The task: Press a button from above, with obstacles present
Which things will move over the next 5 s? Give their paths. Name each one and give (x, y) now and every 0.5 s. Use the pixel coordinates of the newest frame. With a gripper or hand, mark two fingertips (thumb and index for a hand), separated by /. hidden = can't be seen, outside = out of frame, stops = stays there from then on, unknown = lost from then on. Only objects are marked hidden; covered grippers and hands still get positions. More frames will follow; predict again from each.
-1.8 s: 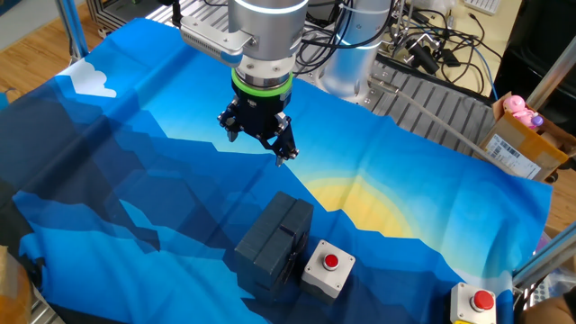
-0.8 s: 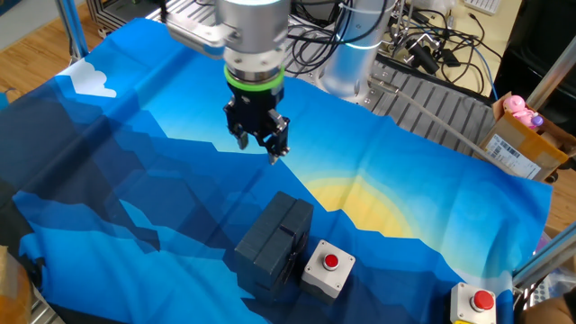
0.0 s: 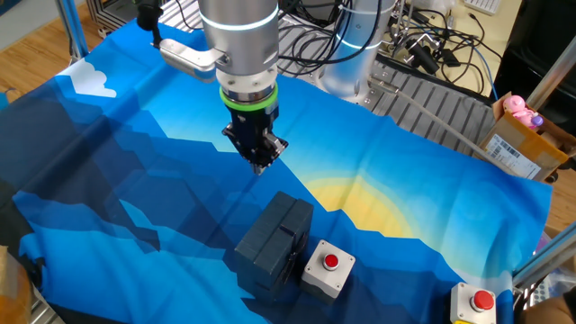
gripper: (259, 171)/(258, 171) (262, 172)/(262, 172) (259, 181)/(259, 181) (266, 189)/(266, 189) (298, 197)/(298, 197) (307, 204)/(307, 204) (307, 205)/(307, 205) (307, 205)/(307, 205) (309, 206)/(309, 206) (330, 233)/(330, 233) (340, 249)/(340, 249)

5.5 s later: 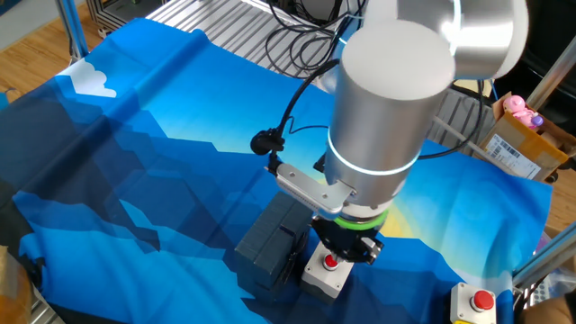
gripper: (341, 258)/(341, 258) (335, 254)/(335, 254) (335, 257)/(335, 257) (335, 257)/(335, 257) (334, 258)/(334, 258) (334, 256)/(333, 255) stops

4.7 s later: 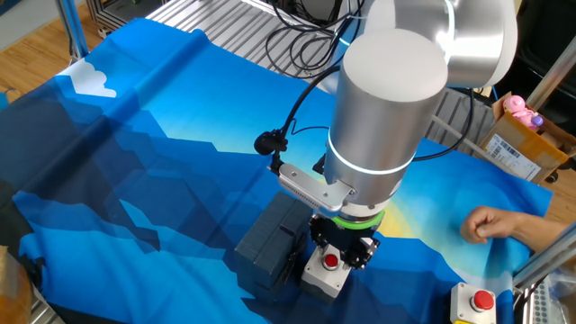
human hand: (478, 233)/(485, 241) (487, 226)/(493, 237) (498, 215)/(503, 230) (465, 228)/(470, 243) (458, 232)/(467, 245) (458, 234)/(467, 245) (458, 235)/(467, 246) (459, 235)/(468, 245) (459, 235)/(468, 245) (460, 235)/(469, 245) (464, 239)/(471, 248)
gripper: (346, 265)/(329, 254) (372, 259)/(355, 248) (371, 256)/(371, 256) (360, 255)/(360, 255) (358, 264)/(349, 259) (352, 268)/(343, 262) (349, 266)/(340, 261) (351, 266)/(337, 257) (349, 266)/(339, 260) (347, 266)/(337, 260) (349, 269)/(331, 257)

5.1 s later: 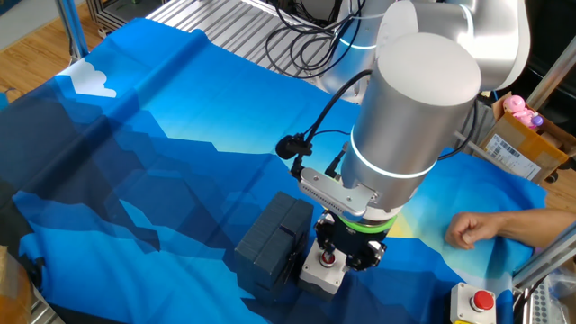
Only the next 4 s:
human hand: (464, 239)/(472, 248) (465, 245)/(468, 252) (465, 253)/(463, 257) (465, 260)/(458, 261) (426, 264)/(413, 254) (386, 269)/(368, 248) (347, 273)/(322, 241) (462, 218)/(470, 225) (443, 234)/(447, 235)
gripper: (347, 267)/(333, 259) (344, 267)/(335, 262) (348, 259)/(338, 253) (346, 244)/(343, 242) (327, 217)/(327, 217) (278, 202)/(278, 202) (250, 209)/(250, 209) (236, 212)/(236, 212) (228, 216)/(228, 216)

